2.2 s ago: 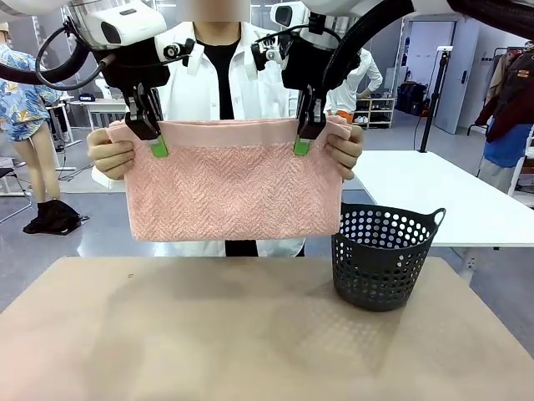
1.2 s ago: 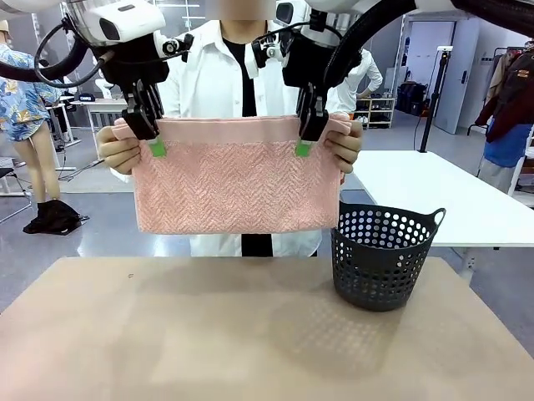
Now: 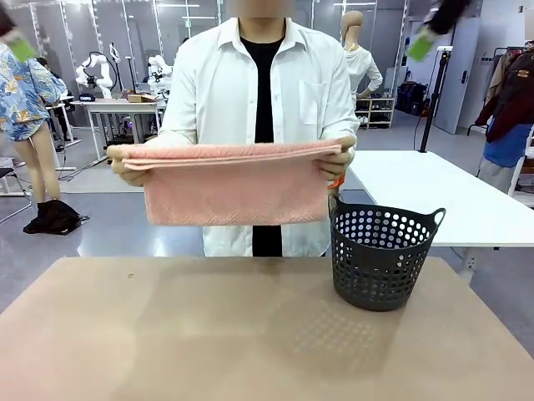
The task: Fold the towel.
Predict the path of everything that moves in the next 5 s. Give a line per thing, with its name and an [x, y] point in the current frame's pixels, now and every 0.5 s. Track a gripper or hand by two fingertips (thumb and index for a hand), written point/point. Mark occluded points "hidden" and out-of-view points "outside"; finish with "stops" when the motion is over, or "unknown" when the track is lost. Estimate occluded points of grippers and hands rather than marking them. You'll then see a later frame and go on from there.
pink towel: [234, 182] [222, 233] [220, 260] [221, 281] [218, 286] [237, 289] [253, 292] [254, 297] [253, 313] [252, 326] [252, 326]
hand on the left: [122, 150]/[133, 164] [134, 226]/[131, 234] [149, 254]/[137, 260] [165, 271]/[145, 275] [170, 257]/[151, 264] [230, 253]/[221, 261] [272, 257]/[269, 267] [255, 254]/[253, 265] [209, 252]/[205, 260] [168, 253]/[161, 259] [188, 257]/[180, 266]
hand on the right: [338, 143]/[320, 157] [302, 216]/[308, 225] [292, 246]/[304, 254] [288, 265]/[302, 274] [286, 280]/[298, 286] [284, 279]/[292, 288] [278, 267]/[291, 284] [273, 265]/[293, 287] [277, 284]/[296, 304] [285, 289]/[301, 309] [313, 250]/[323, 259]
robot's left gripper: [16, 56]/[7, 43] outside outside stops
robot's right gripper: [434, 39]/[423, 57] outside/[520, 57] outside stops

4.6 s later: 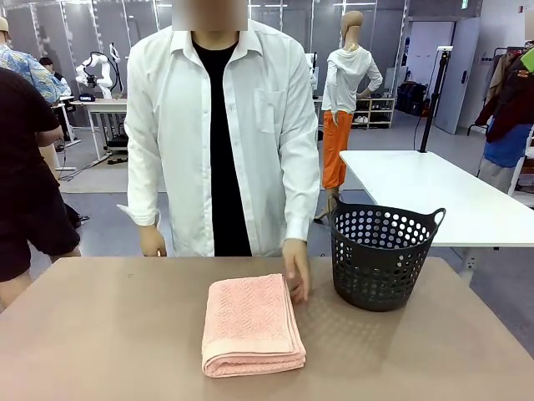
black perforated basket: [381, 255] [381, 255] [381, 255] [392, 216] [402, 178] [410, 157] [414, 160] stops
hand on the left: [164, 255]/[157, 261] [194, 258]/[185, 267] [193, 259]/[184, 269] [250, 245]/[242, 256] [308, 231]/[301, 243] [338, 222]/[331, 231] [340, 220]/[332, 227] [350, 220]/[342, 228] [353, 223]/[345, 231] [336, 224]/[328, 232] [315, 236]/[305, 244]
hand on the right: [291, 279]/[304, 301] [319, 242]/[328, 249] [348, 206]/[365, 206] [359, 180]/[370, 183] [369, 155]/[376, 161] [381, 138]/[382, 147] [386, 143]/[386, 152] outside outside outside outside
robot's left gripper: outside outside outside outside [75, 205]/[40, 216] [155, 254]/[121, 267] [166, 253]/[133, 265] [174, 254]/[143, 269] [196, 277]/[168, 294] [208, 296]/[185, 315] [223, 302]/[202, 324]

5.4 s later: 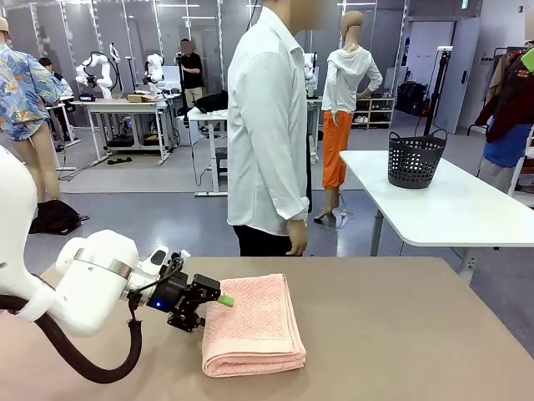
pink towel: [252, 326] [255, 325] [231, 324] [207, 322] [171, 320] [117, 316] [87, 317] [77, 317] [77, 317] [73, 317] [68, 317]
hand on the left: [304, 247]/[294, 256] [302, 241]/[292, 249] [308, 232]/[299, 241] [315, 224]/[306, 232] [319, 219]/[311, 227] stops
robot's left gripper: [232, 314]/[224, 323] [228, 315]/[226, 317] [228, 314]/[226, 317] [205, 310]/[203, 313] [144, 311]/[142, 314] [94, 300]/[92, 303] [65, 304]/[62, 307] [57, 304]/[54, 307] [57, 305]/[55, 307] [55, 289]/[38, 307] [36, 271]/[19, 286]

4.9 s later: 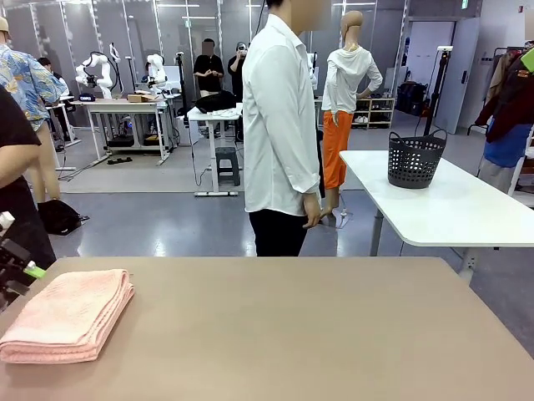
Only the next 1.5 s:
robot's left gripper: [40, 278]/[26, 292] [15, 249]/outside [8, 247]/outside [9, 248]/outside

